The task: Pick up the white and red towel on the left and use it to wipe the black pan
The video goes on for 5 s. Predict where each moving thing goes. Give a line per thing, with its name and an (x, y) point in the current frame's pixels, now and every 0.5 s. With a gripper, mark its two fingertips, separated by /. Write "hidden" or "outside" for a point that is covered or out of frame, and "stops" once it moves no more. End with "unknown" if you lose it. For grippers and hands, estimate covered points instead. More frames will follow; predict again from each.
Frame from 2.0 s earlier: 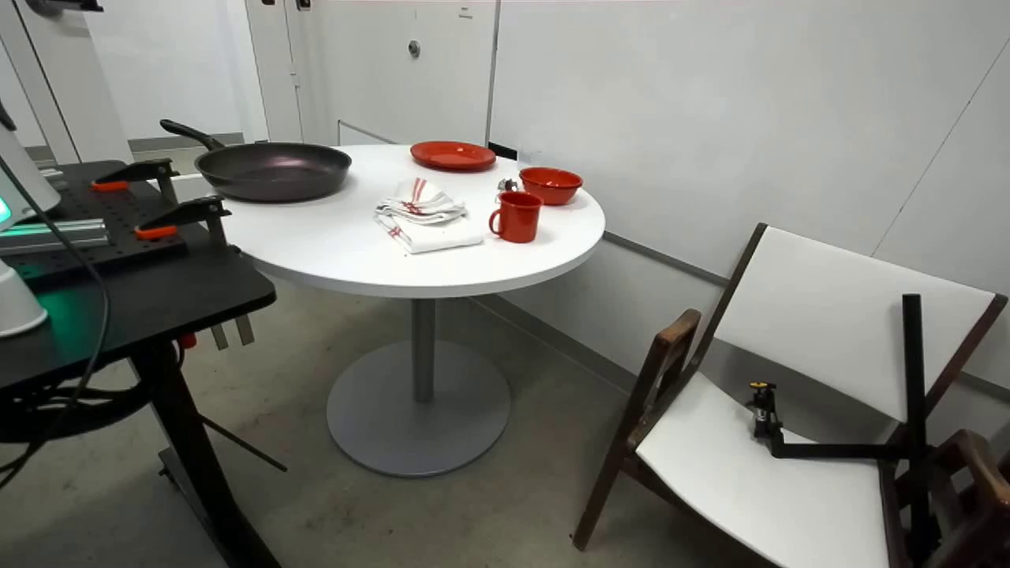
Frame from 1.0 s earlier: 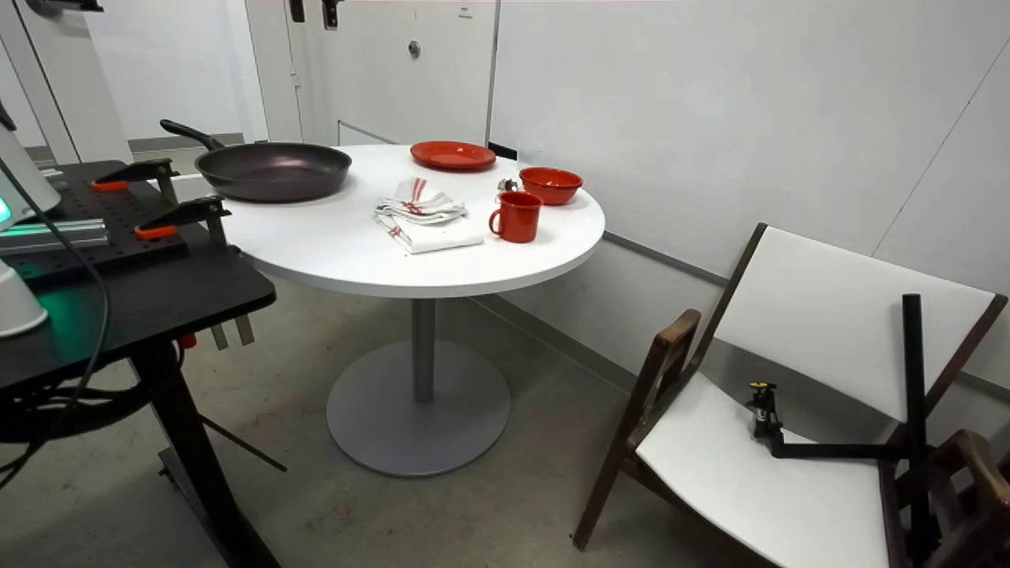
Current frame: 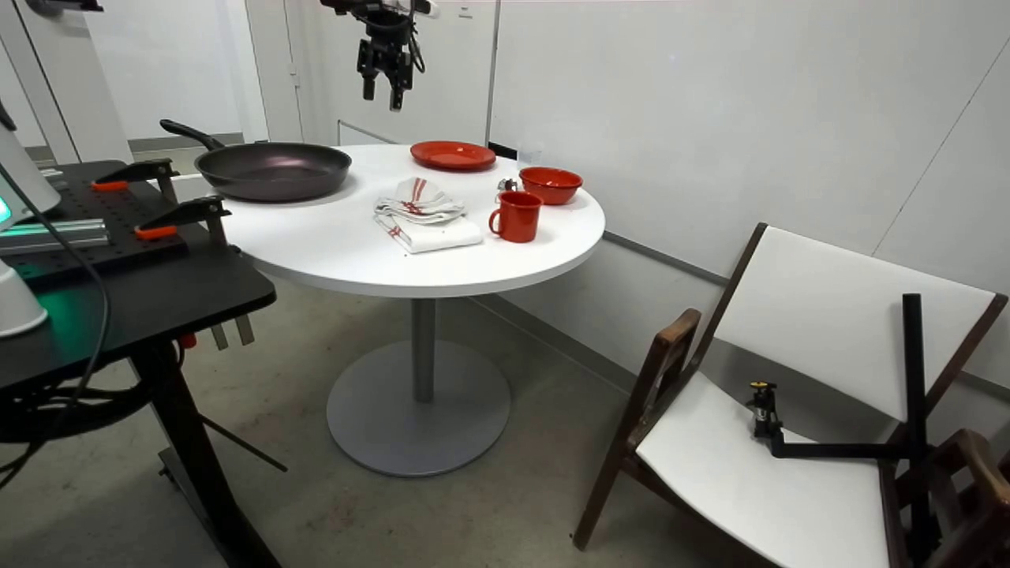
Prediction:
white towel with red stripes: (420, 202) (420, 202) (420, 202) (420, 202) (420, 202) (420, 202) (420, 202) (420, 204) (420, 204) (418, 202) (393, 177)
gripper: (395, 112)/(370, 102) (409, 148)/(377, 142) (446, 149)/(408, 148) (441, 156)/(404, 154) (440, 161)/(403, 158) (442, 179)/(406, 176) (444, 197)/(408, 193) (440, 205)/(405, 199) (438, 206)/(423, 204) (433, 202)/(427, 201) (409, 173)/(403, 172)

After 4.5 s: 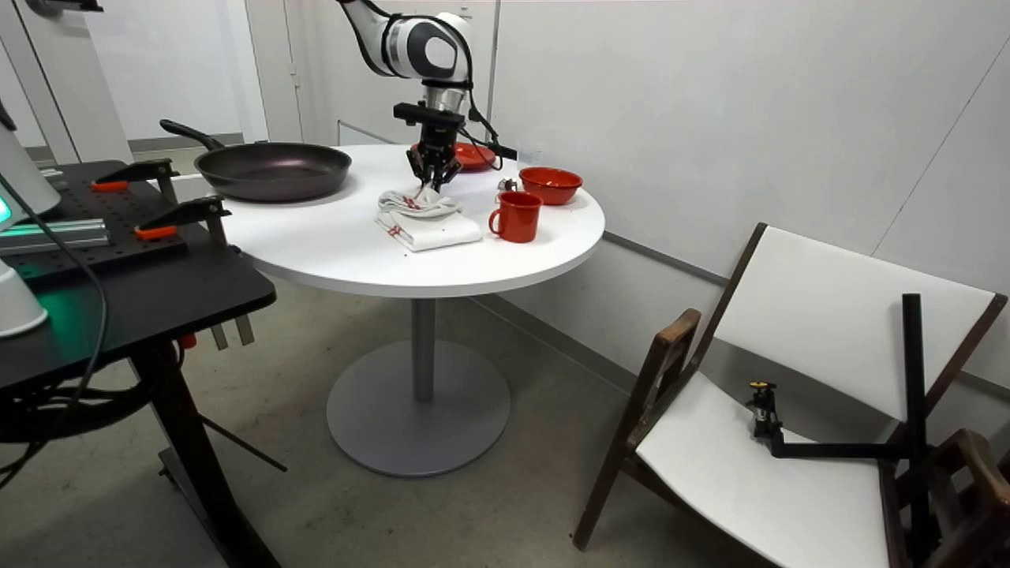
white towel with red stripes: (418, 202) (392, 175) (362, 161) (332, 161) (312, 167) (303, 169) (300, 169) (292, 168) (282, 167) (272, 166) (267, 165)
gripper: (432, 201)/(426, 200) (407, 171)/(401, 169) (375, 151)/(369, 149) (341, 152)/(335, 150) (330, 169)/(324, 167) (320, 174)/(314, 173) (317, 173)/(310, 172) (317, 173)/(311, 171) (310, 171)/(304, 170) (284, 168)/(277, 166) (274, 167)/(267, 165)

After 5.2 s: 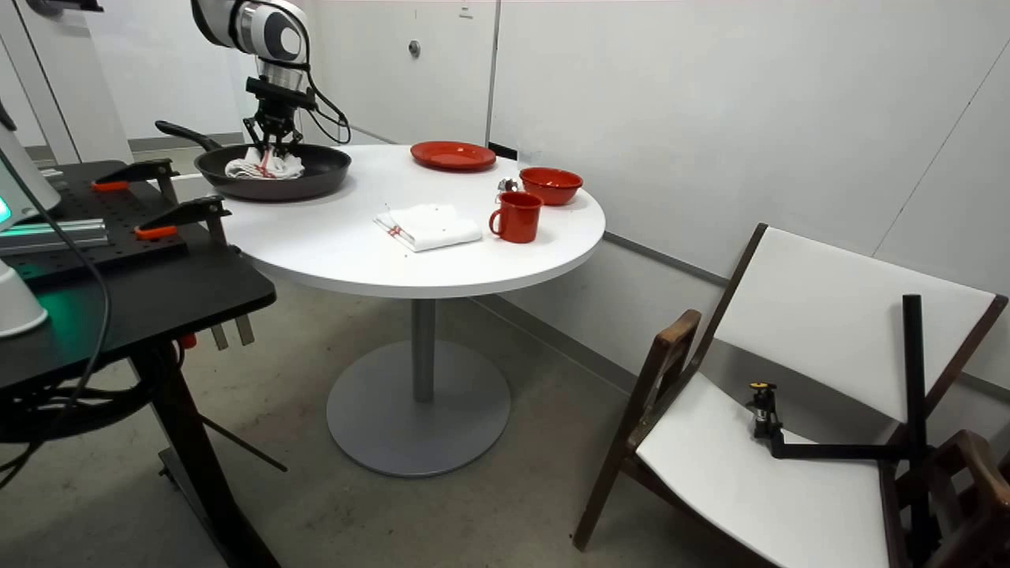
white towel with red stripes: (265, 164) (263, 166) (261, 168) (254, 171) (247, 174) (244, 176) (245, 178) (247, 181) (253, 182) (265, 183) (289, 180)
gripper: (274, 167)/(268, 166) (276, 169)/(270, 167) (276, 170)/(269, 168) (269, 173)/(262, 171) (262, 176)/(256, 174) (252, 180)/(246, 178) (248, 183)/(241, 181) (261, 188)/(255, 187) (272, 192)/(267, 191) (286, 191)/(281, 192) (309, 185)/(304, 186)

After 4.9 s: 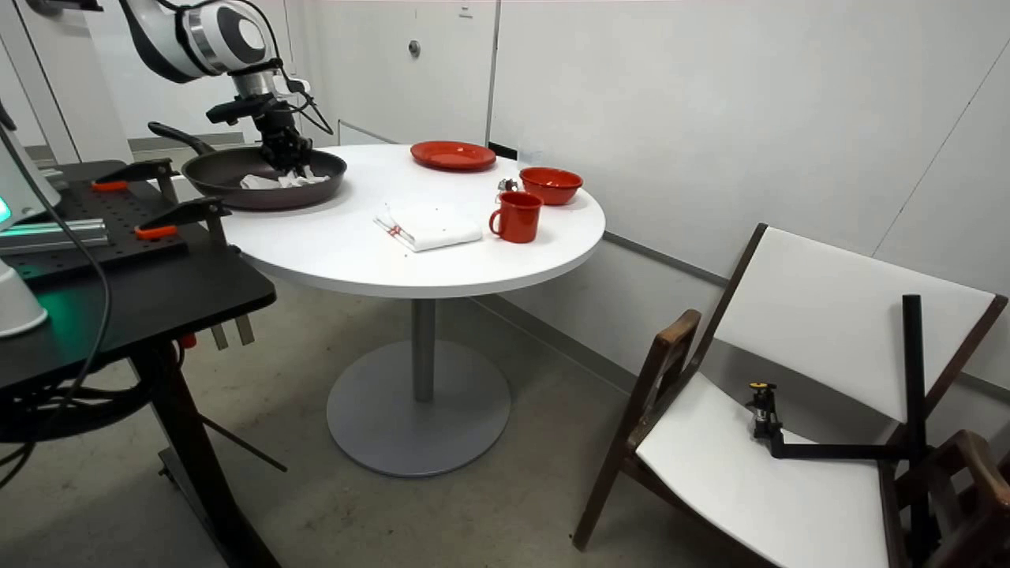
white towel with red stripes: (284, 181) (303, 177) (294, 178) (282, 180) (257, 180) (248, 181) (261, 181) (274, 178) (287, 174) (287, 170) (281, 166)
gripper: (303, 187)/(298, 188) (322, 180)/(317, 181) (321, 180)/(315, 181) (296, 181)/(291, 181) (271, 183)/(266, 183) (261, 185)/(256, 184) (270, 184)/(264, 183) (293, 180)/(287, 180) (309, 176)/(304, 176) (296, 169)/(290, 169) (290, 166)/(284, 167)

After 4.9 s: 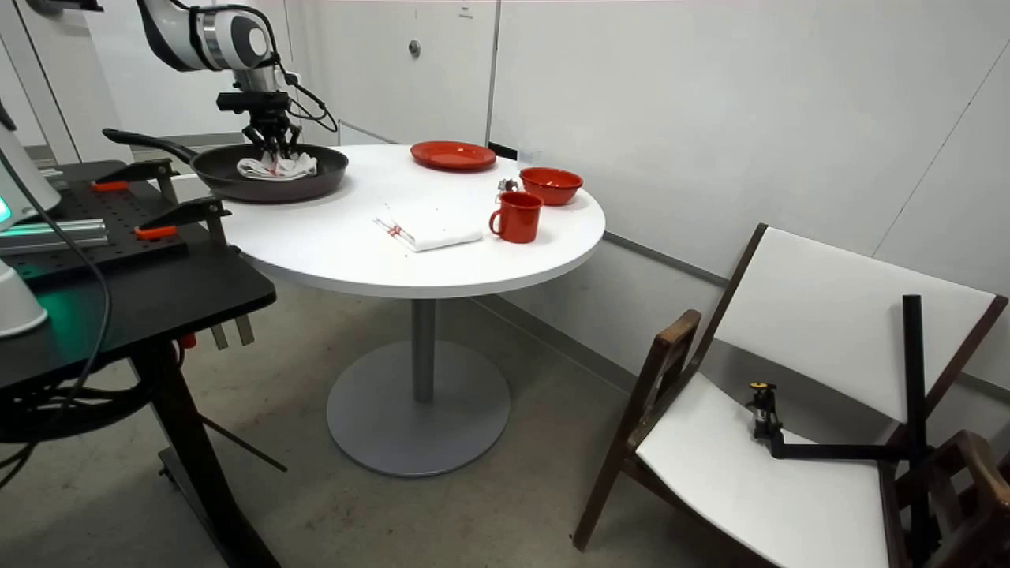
white towel with red stripes: (278, 166) (290, 168) (301, 171) (304, 174) (301, 177) (267, 170) (232, 164) (233, 162) (237, 156) (257, 137) (307, 124)
gripper: (287, 166)/(281, 166) (312, 171)/(306, 171) (324, 177)/(319, 176) (330, 184)/(325, 182) (321, 182)/(315, 181) (280, 176)/(274, 175) (240, 157)/(233, 155) (237, 154)/(231, 152) (247, 149)/(240, 147) (270, 126)/(264, 125) (321, 116)/(316, 115)

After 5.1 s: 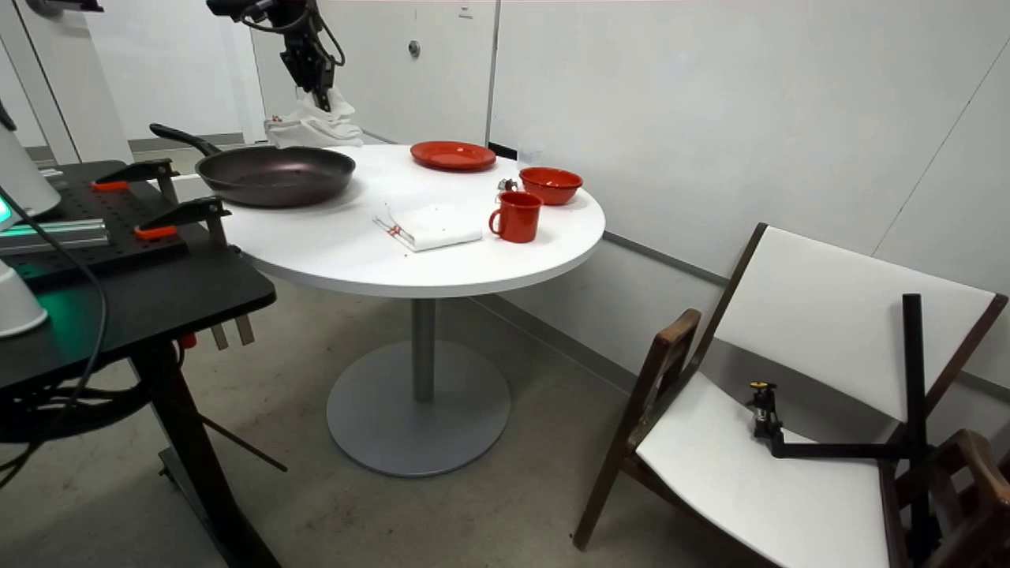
white towel with red stripes: (314, 123) (344, 117) (353, 121) (366, 129) (387, 142) (400, 159) (404, 179) (408, 197) (411, 204) stops
gripper: (326, 115)/(322, 114) (356, 108)/(352, 107) (369, 116)/(365, 115) (375, 122)/(371, 120) (400, 133)/(397, 130) (413, 153)/(411, 151) (417, 174)/(414, 171) (419, 193)/(417, 190) (424, 197)/(419, 192) (431, 196)/(419, 182) (433, 192)/(419, 176)

